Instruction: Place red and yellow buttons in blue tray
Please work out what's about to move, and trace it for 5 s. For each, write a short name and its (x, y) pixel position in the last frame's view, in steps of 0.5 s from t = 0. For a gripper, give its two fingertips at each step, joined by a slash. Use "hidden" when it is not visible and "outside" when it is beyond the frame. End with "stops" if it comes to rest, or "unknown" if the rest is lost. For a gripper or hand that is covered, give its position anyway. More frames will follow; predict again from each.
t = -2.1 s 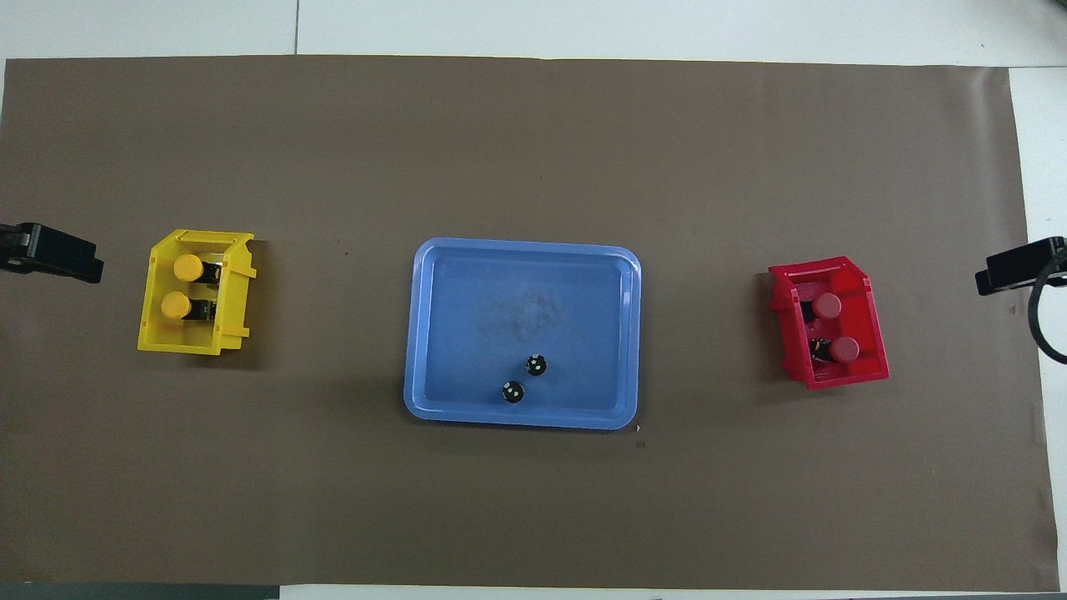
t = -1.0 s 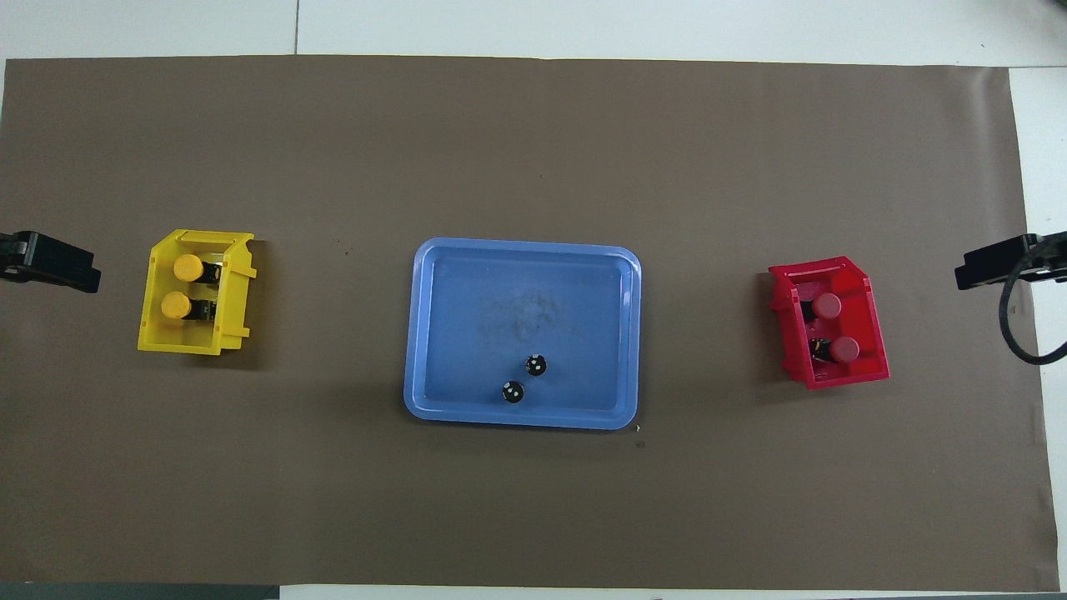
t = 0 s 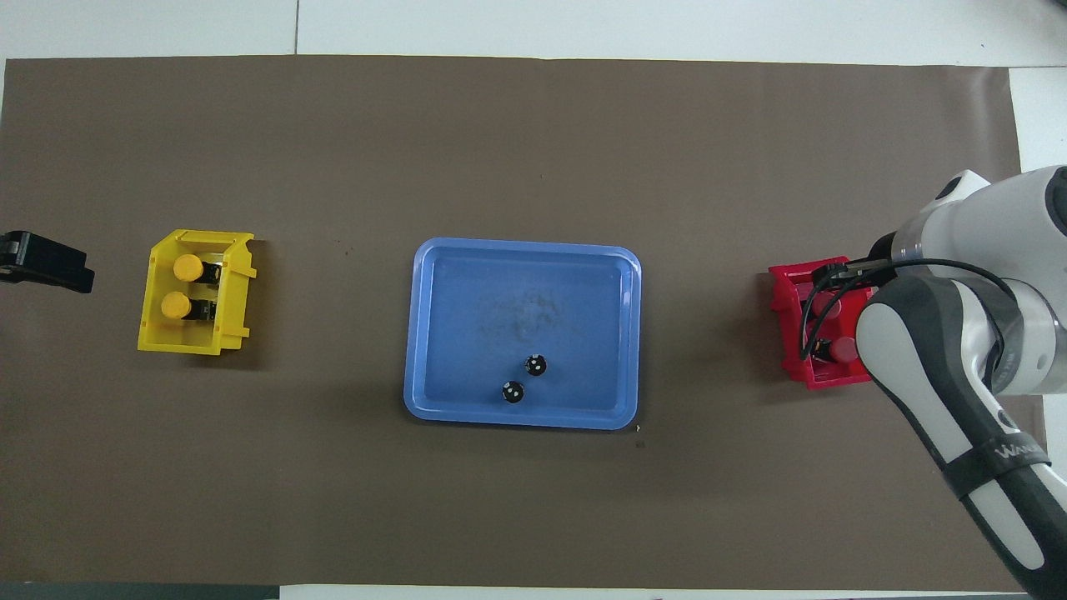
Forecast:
red button: (822, 307) (822, 307) (822, 307) (822, 307) (822, 307) (829, 293) (845, 265) hidden hidden (544, 295) (544, 295)
robot's left gripper: (80, 280)/outside (78, 280)/outside (78, 280)/outside (78, 280)/outside (78, 280)/outside (79, 280)/outside (78, 280)/outside (68, 281)/outside (131, 284)/(50, 283) (189, 290)/(133, 290) (187, 295)/(137, 296)
robot's right gripper: (858, 284)/(815, 288) (846, 300)/(806, 304) (843, 306)/(805, 310) (841, 304)/(806, 309) (838, 304)/(805, 309) (845, 298)/(818, 302) (827, 231)/(794, 236) (584, 269)/(554, 266) (557, 287)/(529, 284) (568, 286)/(524, 281) (738, 242)/(687, 245)

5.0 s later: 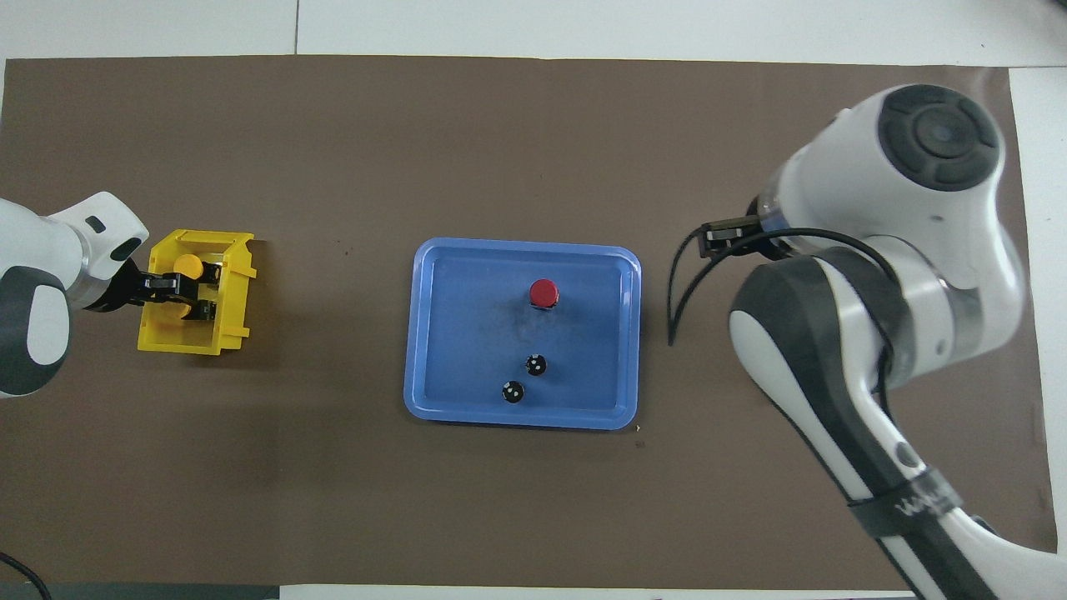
red button: hidden (835, 350) (835, 350) (835, 350) (835, 350) (843, 329) (821, 280) (783, 259) (747, 248) (712, 249) (619, 260)
yellow button: (187, 307) (187, 307) (187, 307) (187, 307) (170, 309) (274, 309) (459, 320) (494, 313) (493, 300) (485, 298) (482, 295)
robot's left gripper: (188, 295)/(138, 296) (193, 296)/(146, 296) (198, 302)/(151, 302) (201, 302)/(169, 302) (191, 308)/(163, 308) (248, 289)/(216, 289) (477, 313)/(448, 314) (501, 300)/(475, 302) (500, 292)/(474, 295) (507, 289)/(450, 295) (335, 256)/(260, 261)
robot's right gripper: (757, 246)/(706, 250) (873, 316)/(827, 327) (871, 328)/(829, 339) (863, 343)/(822, 353) (857, 348)/(823, 357) (856, 339)/(830, 346) (864, 273)/(834, 281) (794, 260)/(763, 263) (768, 254)/(739, 253) (736, 254)/(706, 254) (650, 266)/(620, 264)

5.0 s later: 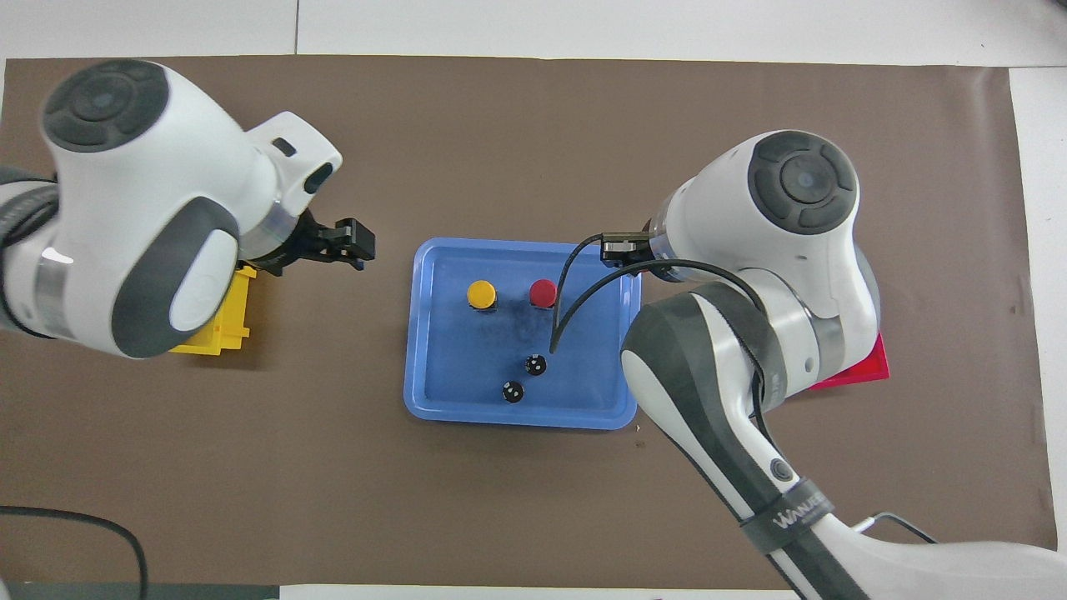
red button: (624, 258) (603, 283) (600, 293) stops
yellow button: hidden (195, 268) (195, 268) (195, 268) (195, 268) (193, 268) (266, 261) (371, 272) (436, 289) (444, 299) (442, 302)
robot's left gripper: (354, 259)/(279, 265) (162, 256)/(82, 256) (174, 250)/(114, 252) (195, 259)/(147, 261) (210, 261)/(166, 262) (201, 262)/(173, 263) (235, 233)/(203, 234) (406, 270)/(377, 269) (447, 277)/(420, 277) (455, 291)/(429, 291) (452, 292)/(426, 292)
robot's right gripper: (656, 265)/(626, 263) (624, 286)/(596, 285) (615, 298)/(588, 296) (632, 292)/(579, 288) (773, 231)/(697, 215) (957, 248)/(864, 241) outside/(1002, 262) outside/(995, 267) outside/(993, 267) stops

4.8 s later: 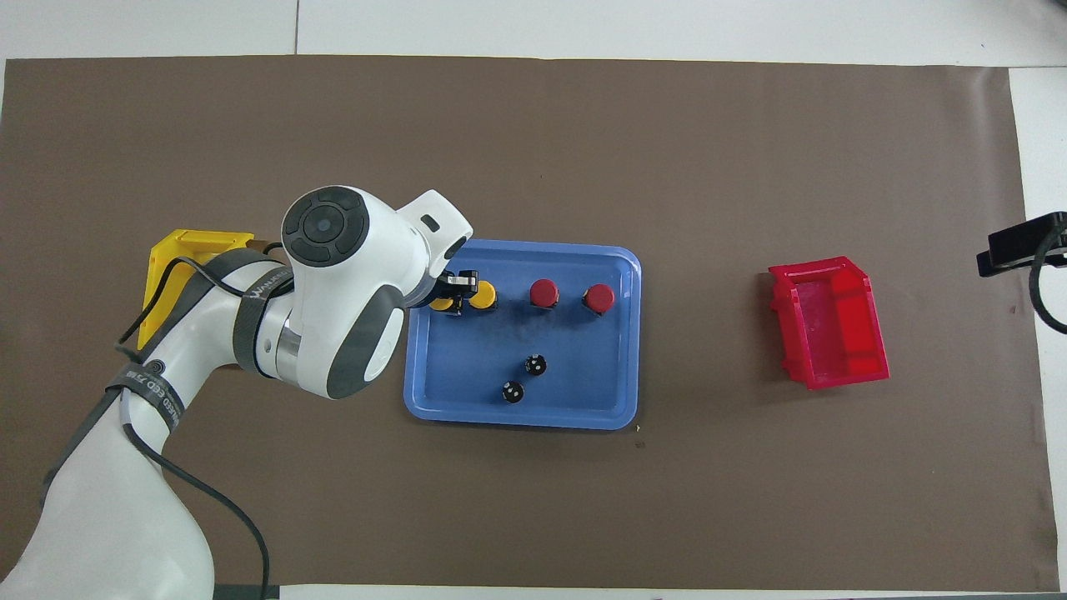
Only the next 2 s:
robot's left gripper: (453, 291)/(427, 291) (451, 293)/(425, 293) (454, 294)/(416, 295) (416, 297)/(362, 298) (209, 289)/(126, 284)

